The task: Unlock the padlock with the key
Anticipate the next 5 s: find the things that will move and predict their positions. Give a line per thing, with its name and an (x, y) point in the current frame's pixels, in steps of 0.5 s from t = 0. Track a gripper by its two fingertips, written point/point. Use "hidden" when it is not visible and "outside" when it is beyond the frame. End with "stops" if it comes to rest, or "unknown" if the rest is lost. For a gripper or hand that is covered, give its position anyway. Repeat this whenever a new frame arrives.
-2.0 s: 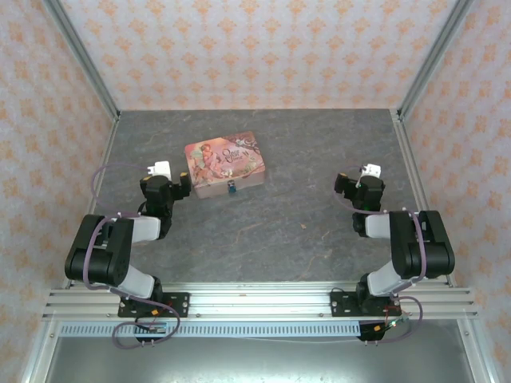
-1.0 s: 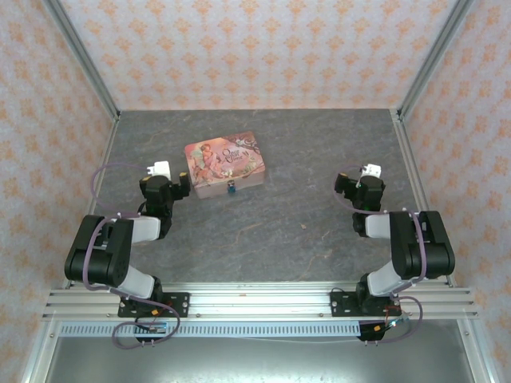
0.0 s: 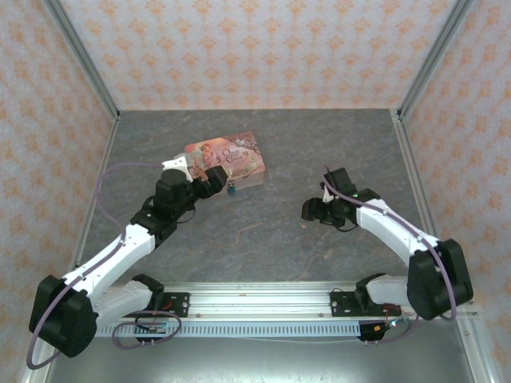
small metal key: (303, 227) (303, 227) (303, 227) hidden (286, 179) (281, 174) (278, 173) (276, 172) (277, 170) (275, 173) (274, 174)
robot's left gripper: (200, 177)/(222, 169) (206, 176)/(228, 167) (206, 176)/(227, 167) (204, 174)/(226, 166) (232, 163)/(246, 159) (266, 168)/(275, 167) (273, 168)/(279, 167) (273, 168)/(273, 167) (276, 164)/(276, 164) (276, 168)/(276, 168) (276, 169)/(276, 169)
robot's right gripper: (306, 214)/(323, 218) (301, 225)/(310, 227) (304, 227)/(307, 227) (301, 223)/(301, 223) (290, 180)/(290, 181) (285, 175)/(285, 175) (279, 175)/(279, 175) (279, 176)/(282, 177) (283, 175)/(286, 175) (275, 178)/(276, 177) (276, 177)/(276, 177)

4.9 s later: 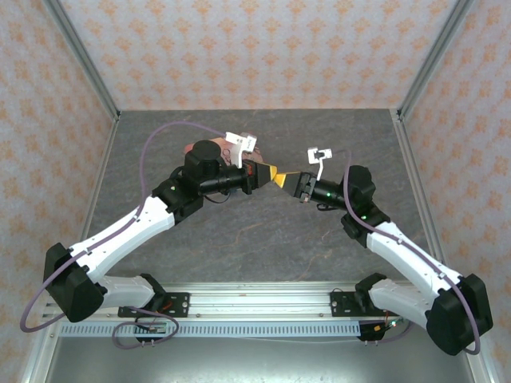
pink illustrated tin box: (225, 164) (225, 164) (225, 164) (224, 164) (232, 164) (242, 164) (243, 164) stops
robot's left gripper: (276, 169)/(276, 169) (268, 165)/(274, 167) (222, 186)/(239, 182) (216, 201)/(236, 194) (218, 198)/(238, 193) (222, 197)/(240, 196) (226, 195)/(240, 197) (231, 188)/(242, 190) (236, 190)/(242, 191) stops
robot's right gripper: (276, 177)/(276, 177) (277, 179)/(277, 179) (265, 171)/(265, 171) (246, 158)/(246, 158) (252, 165)/(252, 165) (256, 174)/(256, 174) stops

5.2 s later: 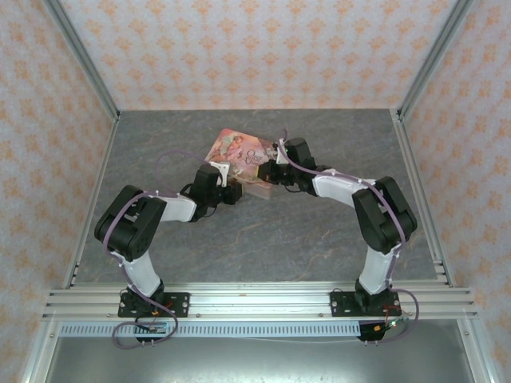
pink illustrated tin box: (246, 163) (246, 164) (245, 169) (245, 172) (246, 173) (246, 173) (247, 174) (246, 173) (245, 170) (246, 169) (249, 168)
small metal key: hidden (270, 184) (261, 203) (254, 202) (252, 200) (251, 200) (250, 200) (249, 198) (250, 193) stops
robot's left gripper: (236, 187)/(241, 188) (238, 188)/(242, 187) (240, 189)/(243, 187) (241, 194)/(244, 191) (242, 195)/(245, 192) (243, 195)/(246, 193) (243, 195)/(246, 193) (243, 194)/(246, 191) (243, 190)/(245, 187) stops
robot's right gripper: (257, 173)/(257, 173) (273, 189)/(273, 189) (265, 209)/(265, 209) (257, 204)/(257, 204) (255, 202)/(255, 202) (254, 202)/(254, 202) (253, 201)/(253, 201) (252, 199)/(252, 199) (253, 193)/(253, 193) (251, 192)/(251, 192) (251, 189)/(251, 189)

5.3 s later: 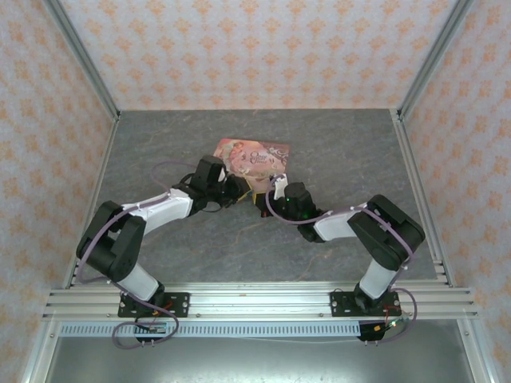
small metal key: (252, 193) (252, 200) (252, 203) (250, 203) (249, 202) (250, 201) (251, 202) (251, 204) (250, 203) (250, 203) hidden
robot's left gripper: (248, 192)/(250, 189) (246, 200)/(251, 196) (240, 207)/(247, 198) (242, 205)/(247, 196) (247, 202)/(250, 197) (248, 199)/(249, 198) (245, 200)/(246, 199) stops
robot's right gripper: (255, 194)/(255, 194) (254, 202)/(254, 202) (254, 205)/(254, 205) (252, 203)/(253, 203) (252, 203)/(252, 203) (252, 203)/(256, 204) (254, 204)/(264, 199) (259, 215)/(265, 202) (249, 209)/(253, 198) (249, 206)/(251, 201) (251, 202)/(251, 201)

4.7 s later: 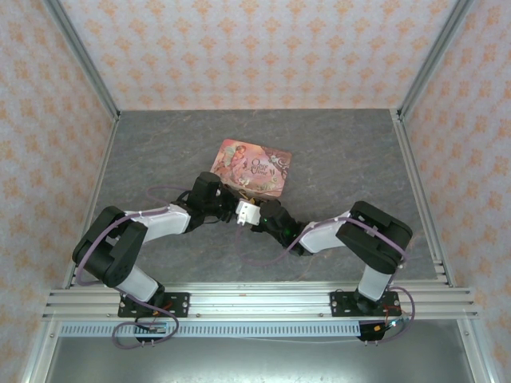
small blue padlock: (244, 199) (244, 199) (245, 198) (245, 198) (245, 197) (246, 196) (245, 196) (245, 196) (248, 196) (254, 198) (256, 202)
robot's left gripper: (245, 201)/(246, 201) (245, 200)/(245, 200) (245, 200)/(245, 200) (244, 200)/(244, 200) (245, 200)/(245, 200) (240, 203)/(244, 197) (217, 199)/(228, 185) (198, 176)/(213, 160) (211, 177)/(221, 169) (214, 187)/(222, 181) (220, 199)/(227, 192)
robot's right gripper: (250, 204)/(252, 201) (251, 201)/(251, 201) (249, 201)/(250, 201) (249, 201)/(249, 201) (250, 202)/(250, 202) (249, 203)/(249, 203) (251, 205)/(251, 205) (249, 204)/(249, 204) (253, 202)/(253, 202) (263, 205)/(264, 205) (264, 205)/(276, 205)

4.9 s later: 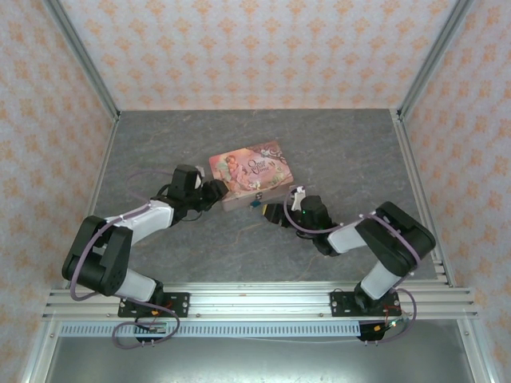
small metal key: (252, 207) hidden hidden hidden (255, 211) (255, 211) (256, 212) (257, 213) (258, 213) (261, 209) (264, 205)
robot's right gripper: (265, 207)/(275, 208) (255, 204)/(268, 202) (251, 201)/(263, 199) (251, 201)/(259, 198) (257, 199)/(261, 198) (260, 199)/(260, 199) (262, 199)/(262, 199) (263, 200)/(263, 200) (263, 201)/(264, 201) (267, 196)/(267, 196) (266, 188)/(266, 188)

